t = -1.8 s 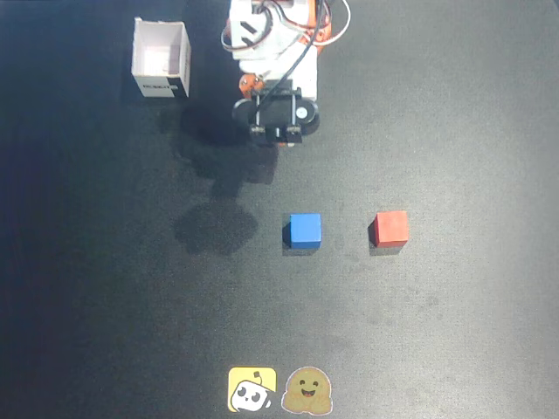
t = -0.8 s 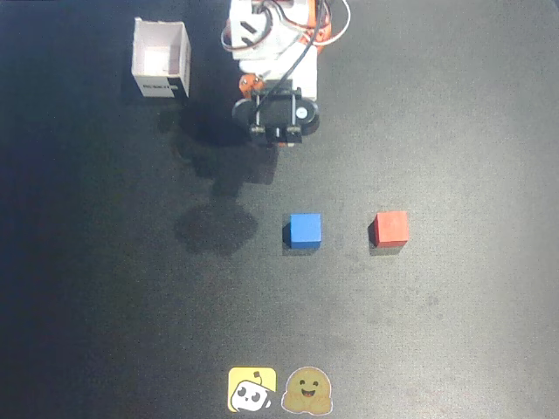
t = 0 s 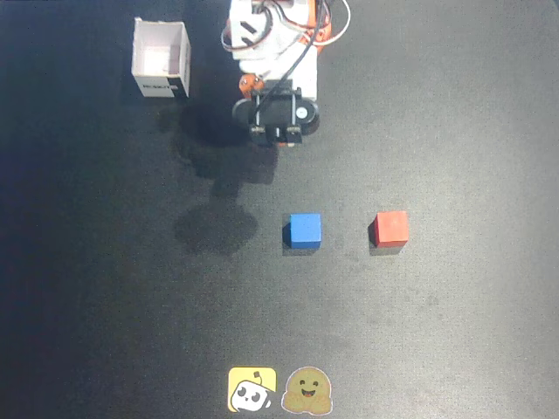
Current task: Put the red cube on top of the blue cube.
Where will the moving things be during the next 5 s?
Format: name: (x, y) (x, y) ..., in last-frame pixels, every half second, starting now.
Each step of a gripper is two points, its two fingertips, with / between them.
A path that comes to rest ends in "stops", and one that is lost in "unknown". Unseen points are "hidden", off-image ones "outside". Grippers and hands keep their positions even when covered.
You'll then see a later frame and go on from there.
gripper: (285, 144)/(285, 144) (285, 149)/(285, 149) (295, 167)/(295, 167) (331, 183)/(310, 187) (373, 198)/(327, 210) (399, 214)/(355, 227) (418, 232)/(375, 245) (412, 239)/(370, 249) (409, 236)/(372, 243) (409, 233)/(385, 237) (393, 219)/(370, 223)

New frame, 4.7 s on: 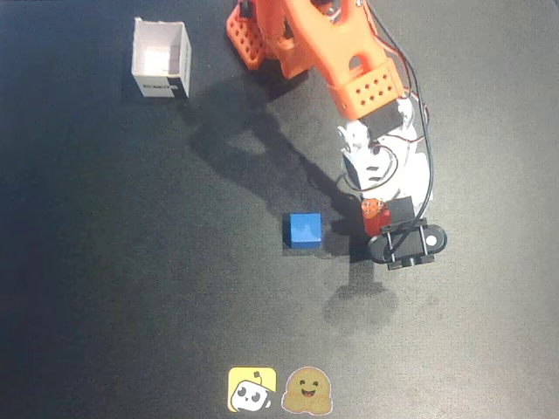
red cube: (390, 228) hidden hidden hidden hidden hidden (301, 223) (303, 223) (306, 222) (307, 222) hidden
gripper: (407, 230)/(384, 234) (393, 219)/(368, 223) (351, 216)/(326, 218) (328, 218)/(302, 218) (321, 228)/(296, 228) (318, 235)/(293, 235) (317, 235)/(292, 235) (317, 234)/(292, 234) (323, 232)/(297, 233) (326, 231)/(280, 232) (324, 214)/(277, 217)

